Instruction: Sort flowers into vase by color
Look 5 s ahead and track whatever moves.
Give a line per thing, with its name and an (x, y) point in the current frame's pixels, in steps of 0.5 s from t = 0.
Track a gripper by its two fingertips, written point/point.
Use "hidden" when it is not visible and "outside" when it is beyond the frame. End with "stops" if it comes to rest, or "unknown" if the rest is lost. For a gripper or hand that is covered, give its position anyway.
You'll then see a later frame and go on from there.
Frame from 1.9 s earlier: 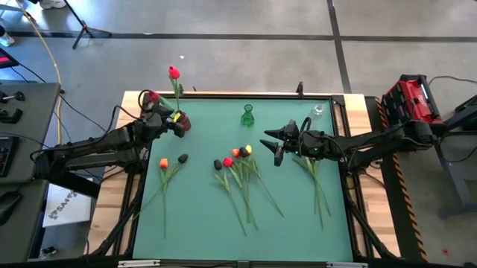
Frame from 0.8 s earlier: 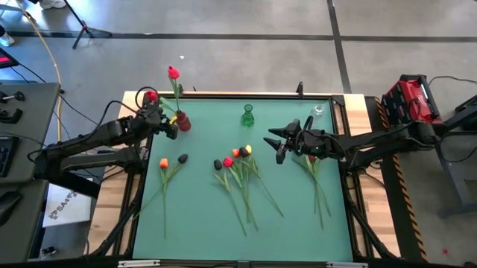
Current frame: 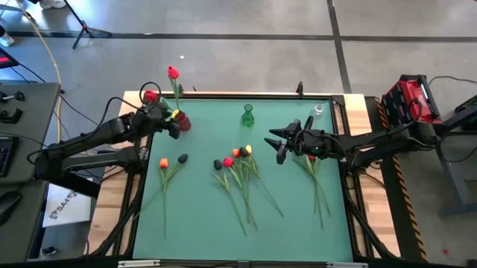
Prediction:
red tulip: (165, 108) (164, 101) stops
red tulip: (317, 183) (317, 183) (317, 183) (317, 183) (317, 183) (317, 183) (317, 183) (317, 184) (315, 184) (313, 185) (307, 189)
black tulip: (312, 176) (312, 176) (312, 176) (312, 176) (312, 176) (312, 176) (312, 176) (312, 178) (300, 183) (286, 188) (286, 188)
robot's left gripper: (171, 114)/(179, 119) (168, 102)/(176, 107) (169, 90)/(177, 95) (178, 97)/(186, 103) (180, 94)/(186, 101) (187, 124)/(191, 131) (196, 144)/(199, 150) (200, 148)/(204, 155) stops
robot's right gripper: (265, 138)/(269, 131) (265, 138)/(269, 131) (265, 139)/(269, 133) (265, 140)/(269, 133) (265, 141)/(269, 134) (273, 151)/(277, 145) (303, 159)/(308, 158) (308, 168)/(311, 167) (297, 172)/(300, 171) (310, 164)/(316, 162) (300, 167)/(305, 165)

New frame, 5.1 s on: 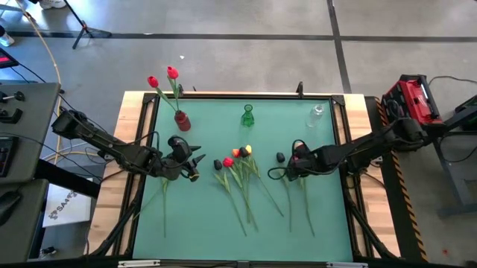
red tulip: (303, 192) (297, 193) (297, 193) (298, 193) (295, 177) (274, 167) (257, 159) (254, 160) (248, 160) (249, 159) (248, 155)
black tulip: (286, 188) (286, 188) (286, 188) (285, 188) (283, 188) (270, 185) (260, 182) stops
orange tulip: (305, 177) (306, 177) (305, 178) (305, 178) (314, 172) stops
black tulip: (260, 178) (260, 178) (260, 178) (260, 178) (260, 178) (255, 180) (250, 182) stops
robot's left gripper: (201, 148)/(205, 154) (201, 148)/(205, 154) (201, 148)/(205, 155) (201, 148)/(205, 155) (206, 151)/(209, 158) (219, 154)/(222, 161) (226, 152)/(228, 160) (235, 151)/(236, 159) (243, 156)/(244, 164) (241, 149)/(243, 159) (243, 148)/(244, 155)
robot's right gripper: (295, 167)/(299, 165) (295, 170)/(299, 168) (291, 170)/(294, 168) (290, 171)/(291, 170) (281, 158)/(281, 158) (260, 143)/(260, 143) (252, 147)/(252, 147) (246, 148)/(246, 148) (238, 147)/(238, 147) (241, 144)/(241, 144) (241, 140)/(241, 140)

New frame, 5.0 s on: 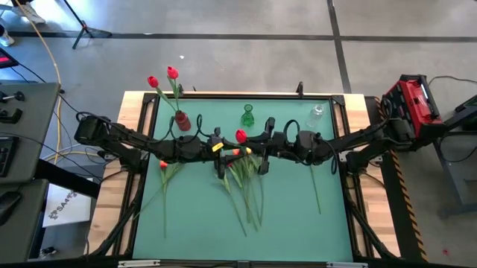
red tulip: (248, 155) (248, 155) (240, 148) (232, 141) (195, 113) (171, 97) (165, 93) (171, 98) (171, 97) (172, 95) (173, 99)
robot's left gripper: (243, 148)/(244, 155) (244, 150)/(244, 154) (246, 152)/(247, 154) (233, 137)/(233, 137) (192, 108)/(192, 108) (186, 104)/(186, 104) (170, 94)/(170, 94) (176, 99)/(176, 99) (172, 94)/(172, 94) (173, 93)/(173, 93) (170, 95)/(171, 95)
robot's right gripper: (241, 140)/(241, 140) (241, 141)/(241, 141) (241, 141)/(241, 141) (248, 134)/(251, 127) (257, 124)/(263, 116) (273, 104)/(275, 99) (290, 114)/(289, 108) (286, 118)/(286, 112) (285, 116)/(286, 110) (287, 112)/(288, 106) (288, 112)/(289, 106)

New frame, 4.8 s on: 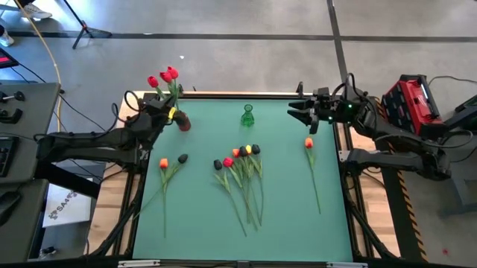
red tulip: (174, 95) (172, 105) stops
red tulip: (241, 190) (241, 190) (241, 190) (241, 190) (241, 190) (241, 190) (241, 190) (241, 190) (241, 190) (246, 184) (234, 152)
robot's left gripper: (174, 94)/(174, 94) (170, 97)/(174, 98) (169, 92)/(177, 93) (164, 82)/(176, 86) (160, 69)/(172, 76) (174, 84)/(184, 93) (189, 103)/(196, 113) (185, 103)/(192, 112) stops
robot's right gripper: (288, 111)/(289, 105) (288, 112)/(289, 107) (288, 113)/(288, 108) (288, 115)/(288, 110) (303, 134)/(308, 132) (285, 149)/(290, 149) (247, 157)/(250, 155) (232, 168)/(235, 165) (233, 170)/(236, 167) (232, 167)/(232, 167) (226, 145)/(226, 145)

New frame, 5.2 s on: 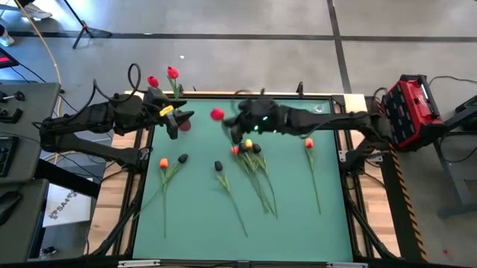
red tulip: (228, 137) (226, 119) (229, 127) (235, 127) (236, 127) (236, 125) (203, 103) (186, 100) (177, 95) (176, 98) (177, 100)
robot's left gripper: (187, 102)/(194, 112) (212, 110)/(216, 122) (231, 119)/(233, 130) (232, 123)/(234, 128) (238, 122)/(238, 128) (235, 117)/(236, 118) (202, 95)/(202, 95) (186, 91)/(186, 91) (173, 84)/(173, 84) (172, 90)/(172, 90) (172, 91)/(173, 91)
robot's right gripper: (224, 122)/(224, 122) (225, 105)/(225, 105) (227, 113)/(227, 113) (233, 115)/(233, 115) (234, 116)/(234, 116) (236, 114)/(235, 112) (257, 99)/(256, 93) (260, 102)/(259, 96) stops

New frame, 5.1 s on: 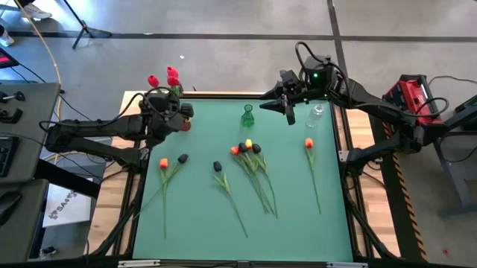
red tulip: (177, 100) (180, 100) (179, 95) (179, 97) (181, 97) (183, 97) (186, 89) stops
robot's left gripper: (172, 91)/(175, 91) (170, 87)/(179, 87) (167, 82)/(175, 82) (169, 87)/(177, 86) (174, 94)/(181, 94) (173, 94)/(180, 94) (174, 96)/(181, 97) (174, 95)/(182, 97) (168, 96)/(175, 98) (170, 107)/(176, 112) (172, 115)/(177, 123)
robot's right gripper: (261, 106)/(260, 100) (261, 107)/(261, 100) (261, 113)/(261, 107) (263, 115)/(262, 109) (264, 118)/(264, 112) (264, 121)/(263, 115) (264, 123)/(264, 117) (264, 123)/(263, 117) (268, 120)/(269, 114) (267, 128)/(270, 125) (266, 141)/(270, 139)

